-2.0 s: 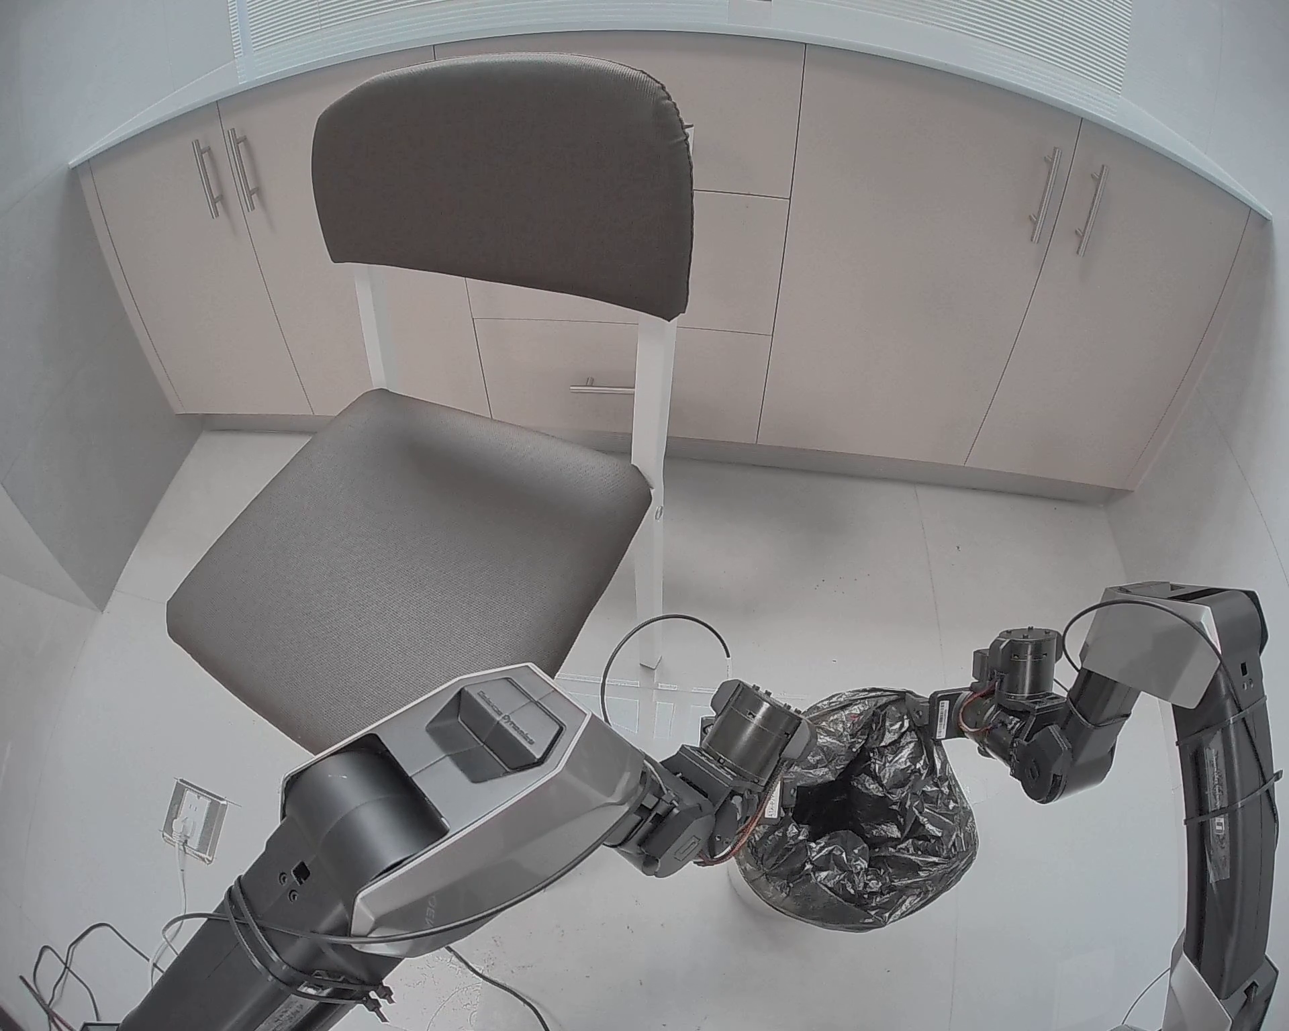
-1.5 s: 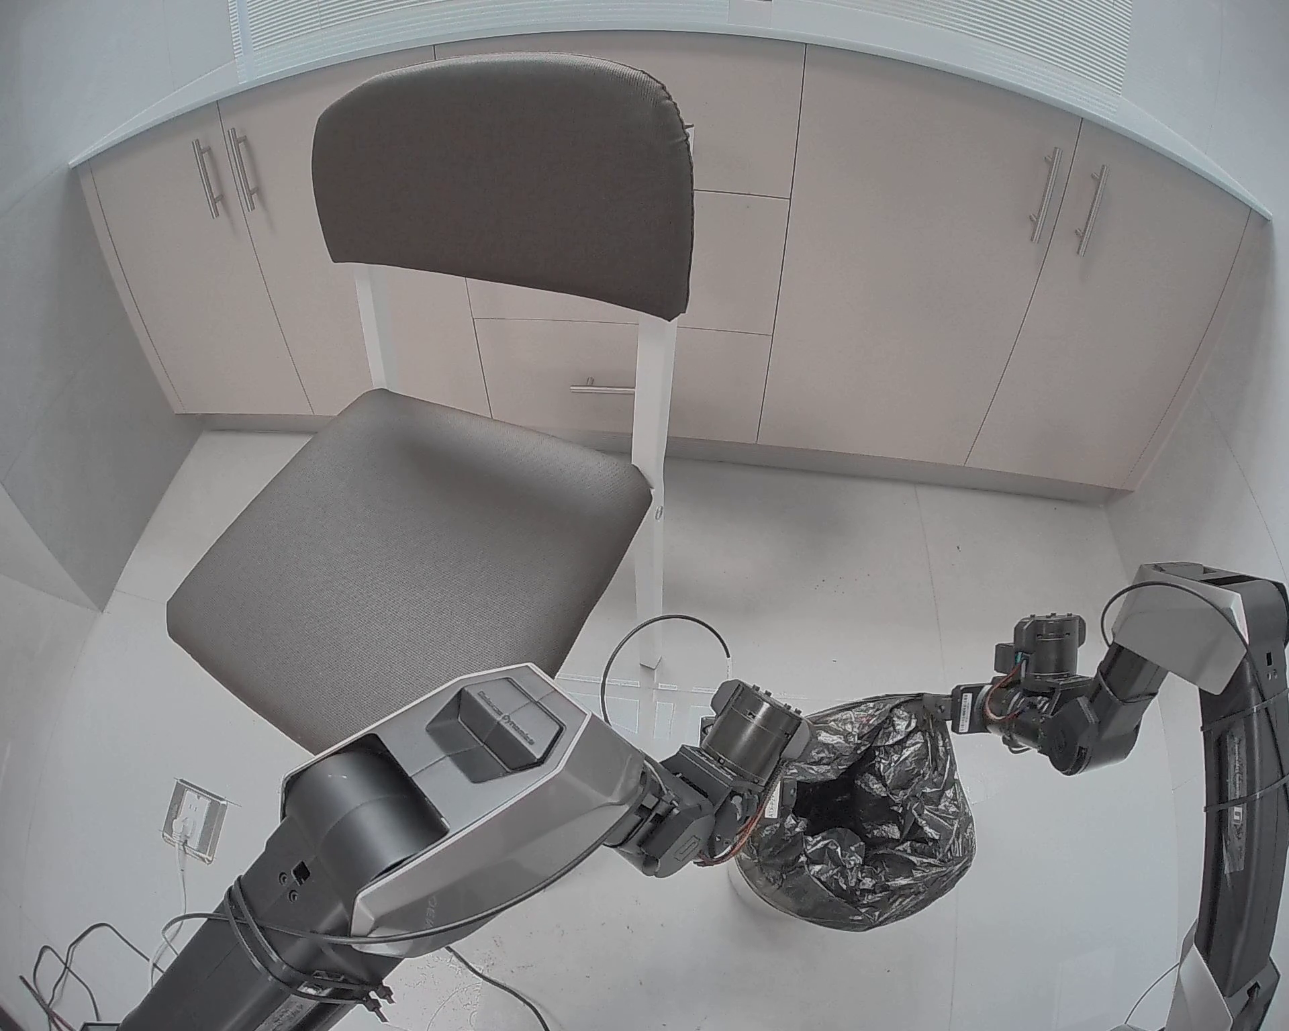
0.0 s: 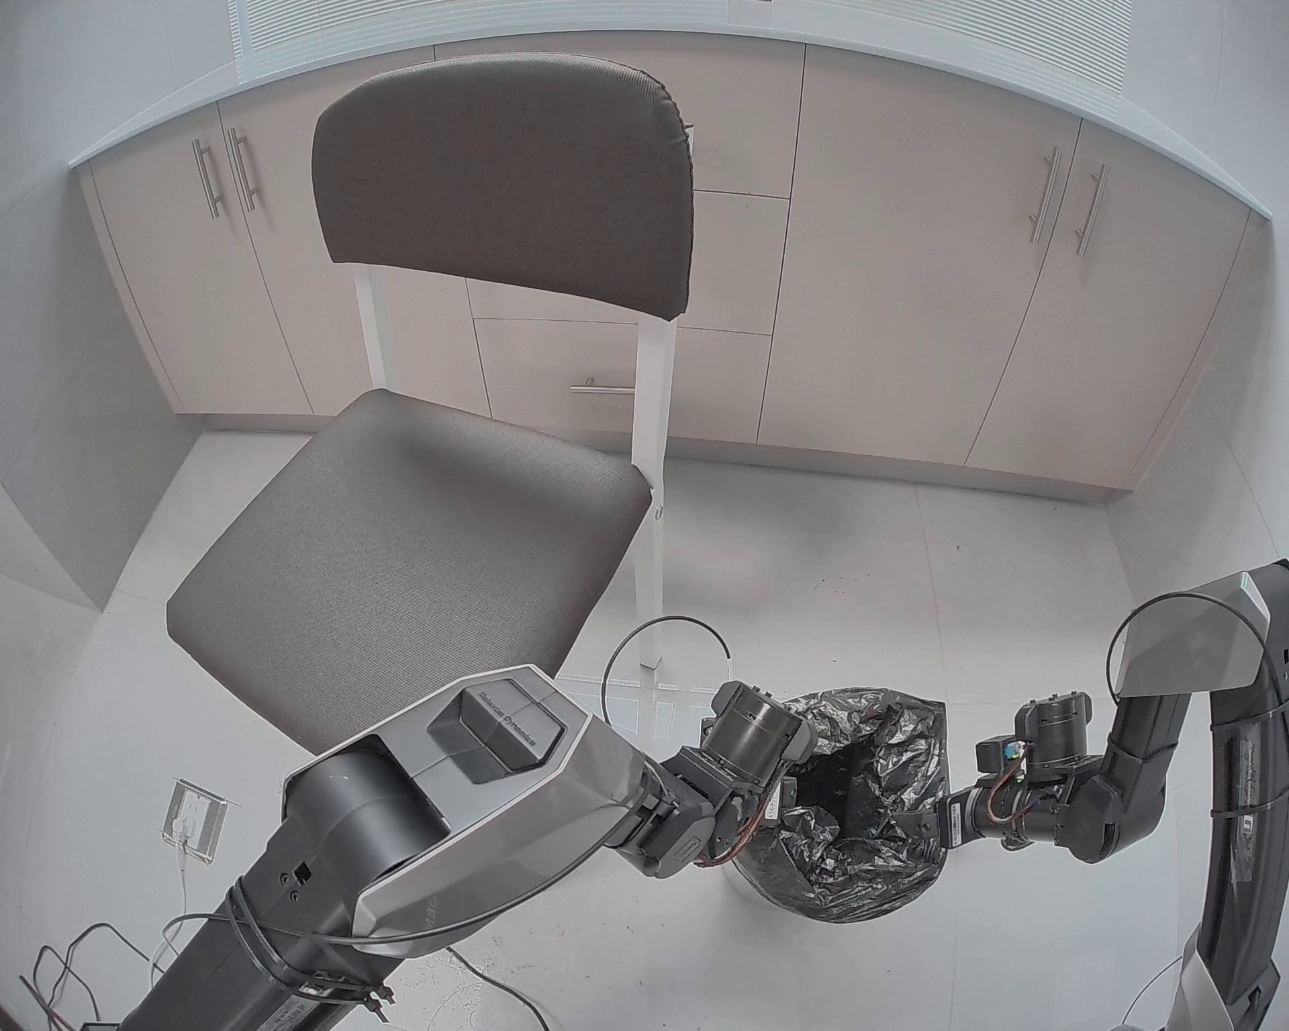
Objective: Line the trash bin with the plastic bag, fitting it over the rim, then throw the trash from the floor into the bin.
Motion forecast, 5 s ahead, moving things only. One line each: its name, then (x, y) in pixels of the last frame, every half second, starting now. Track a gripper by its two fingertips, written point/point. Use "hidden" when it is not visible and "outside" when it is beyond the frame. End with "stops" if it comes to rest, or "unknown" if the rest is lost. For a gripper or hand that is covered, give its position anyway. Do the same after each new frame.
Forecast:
robot's right gripper: (900, 814)/(967, 789) (918, 844)/(989, 819) (956, 863)/(1027, 841) (972, 873)/(1042, 852) (949, 889)/(1018, 863) (925, 821)/(995, 797) (908, 748)/(977, 733) (917, 746)/(988, 738) (895, 737)/(968, 727) (889, 690)/(962, 684) (892, 690)/(962, 688)

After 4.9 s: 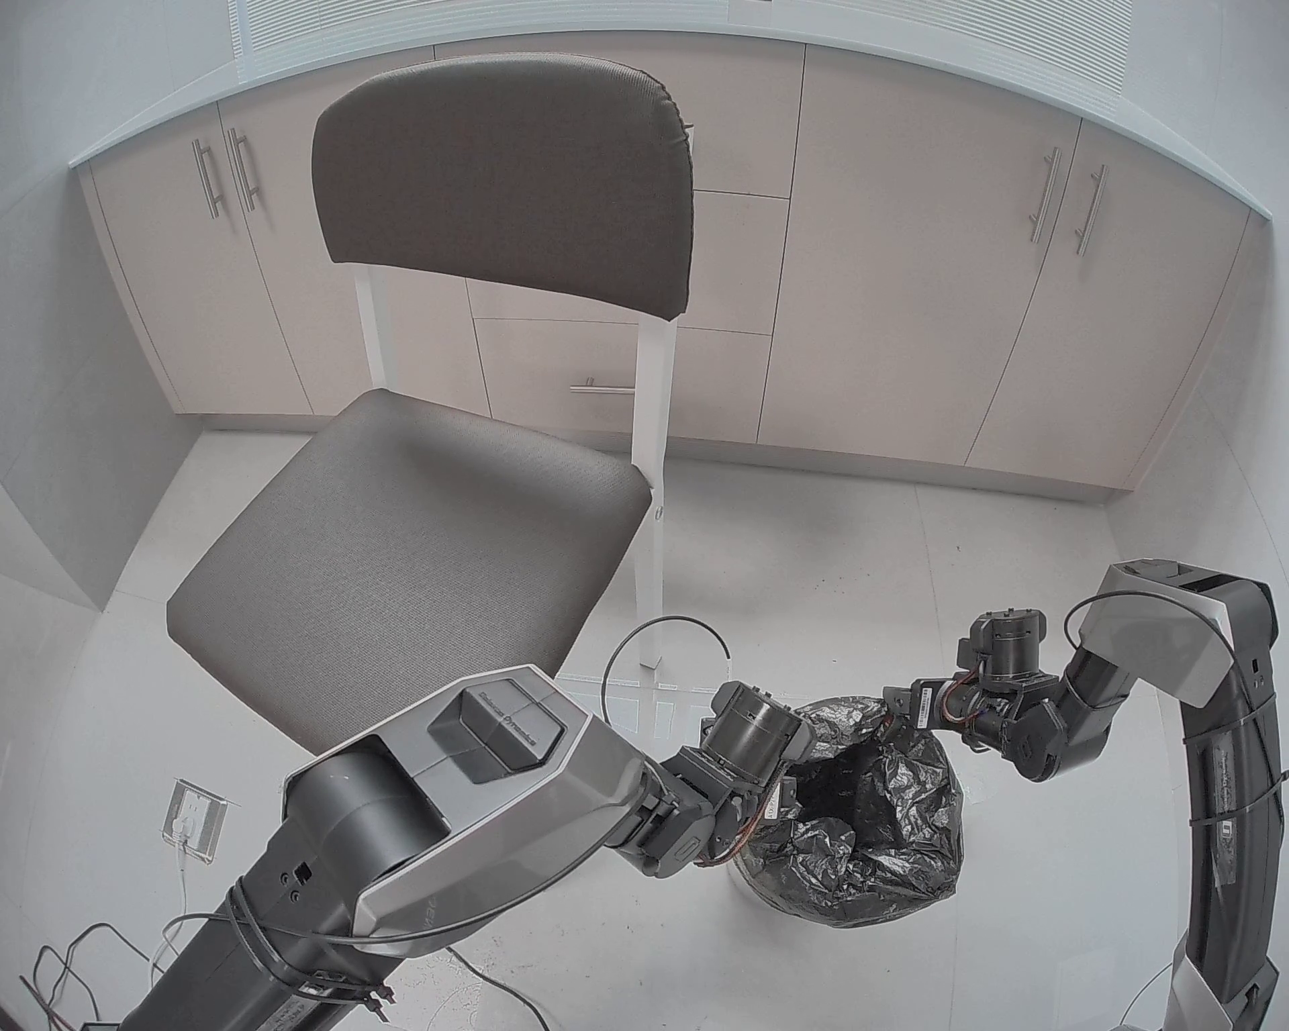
gray padded chair with white frame: (443, 455) (417, 458) (391, 462) (372, 469) stops
white paper trash: (965, 826) (965, 826) (965, 826) (965, 826) (965, 826) (965, 826) (965, 826) (965, 826) (965, 826) (965, 816) (966, 797)
robot's left gripper: (682, 776)/(778, 780) (677, 771)/(774, 773) (495, 741)/(602, 730) (258, 721)/(347, 680) (227, 732)/(308, 690) (237, 788)/(314, 755) (241, 801)/(319, 770) (237, 805)/(315, 776) stops
robot's right gripper: (890, 688)/(961, 686) (902, 677)/(972, 679) (969, 635)/(1037, 649) (1003, 559)/(1062, 587) (985, 587)/(1041, 615) (984, 651)/(1042, 674) (984, 748)/(1047, 748) (981, 797)/(1044, 787) (980, 803)/(1039, 793) (1005, 801)/(1008, 800) (999, 779)/(1002, 779)

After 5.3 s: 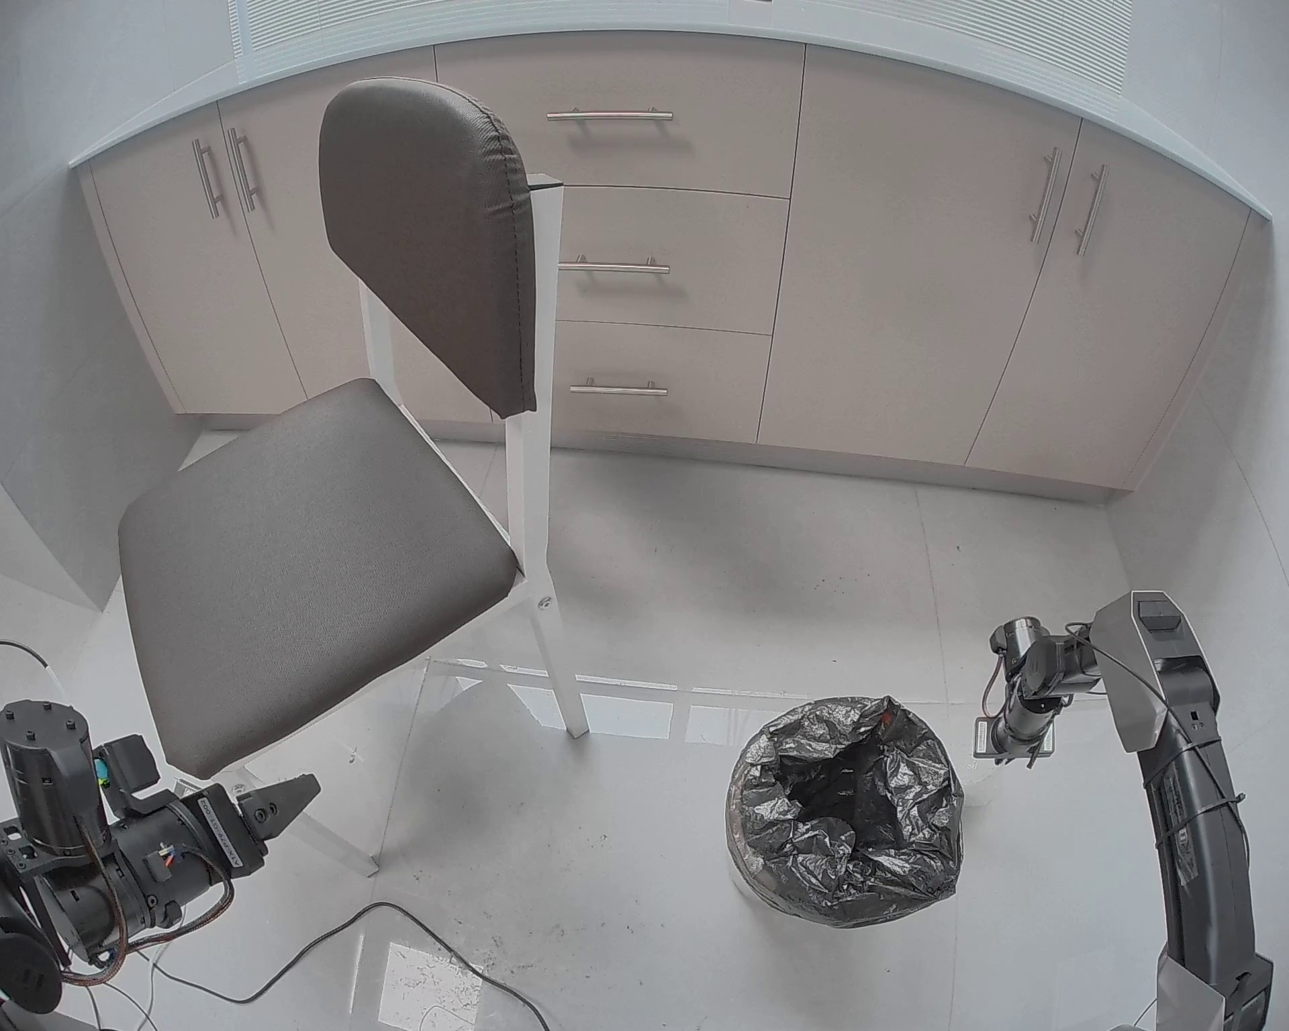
white paper trash: (969, 779) (995, 705) (1053, 606) (1051, 556) (989, 532) (945, 598) (908, 671) (881, 712) (868, 739) (831, 785) (796, 822)
robot's left gripper: (237, 811)/(313, 783) (246, 822)/(324, 797) (240, 819)/(317, 796) (239, 826)/(314, 806) (241, 832)/(316, 814) stops
robot's right gripper: (1003, 759)/(1006, 759) (1028, 688)/(1031, 688) (1083, 584)/(1087, 584) (1078, 524)/(1081, 524) (1014, 493)/(1018, 492) (963, 565)/(966, 564) (928, 649)/(932, 648) (910, 704)/(914, 703) (889, 707)/(892, 705) (860, 721)/(916, 697) (841, 722)/(916, 688)

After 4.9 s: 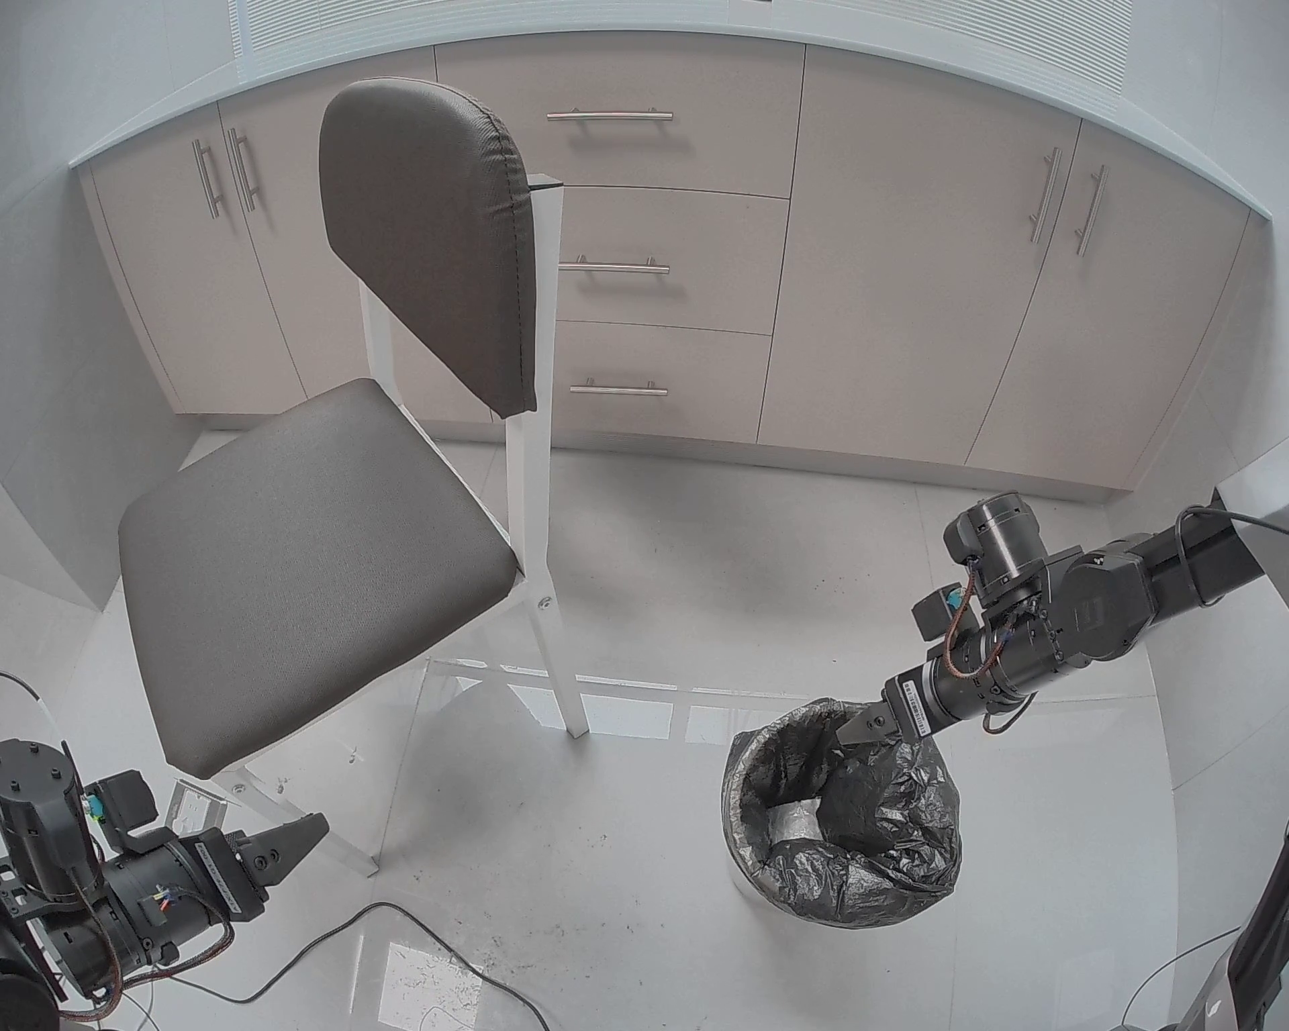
robot's left gripper: (245, 838)/(322, 821) (245, 838)/(322, 821) (246, 839)/(322, 823) (246, 838)/(322, 821) (247, 839)/(323, 822) (223, 817)/(297, 803) (103, 828)/(166, 843) (46, 860)/(122, 882) (61, 866)/(153, 914) stops
robot's right gripper: (845, 731)/(924, 696) (855, 718)/(858, 717) (834, 746)/(837, 746) (851, 764)/(855, 764) (865, 765)/(868, 766) (896, 662)/(900, 662) (1125, 471)/(1129, 472) outside outside outside (1244, 848)/(1247, 846)

